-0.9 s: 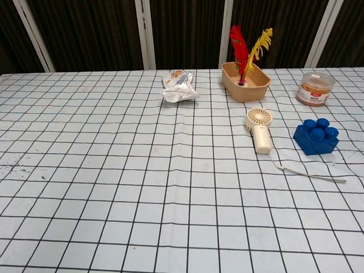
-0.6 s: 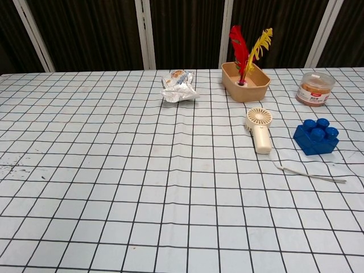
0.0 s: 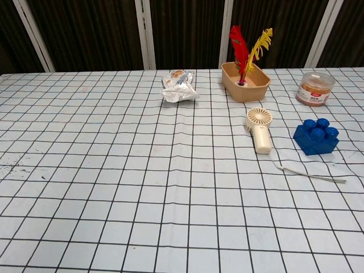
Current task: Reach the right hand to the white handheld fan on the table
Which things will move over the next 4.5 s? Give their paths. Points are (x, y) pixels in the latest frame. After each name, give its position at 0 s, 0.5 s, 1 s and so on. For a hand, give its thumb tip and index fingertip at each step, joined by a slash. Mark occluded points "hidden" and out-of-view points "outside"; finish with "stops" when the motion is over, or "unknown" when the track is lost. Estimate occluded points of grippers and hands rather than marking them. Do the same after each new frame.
right robot hand: outside outside (299, 145)/(280, 110) (271, 155)/(256, 122) (272, 155)/(258, 122) (273, 156)/(259, 124) (273, 160)/(260, 125) (270, 162)/(257, 127) (259, 128)/(246, 91) (333, 129)/(303, 83)

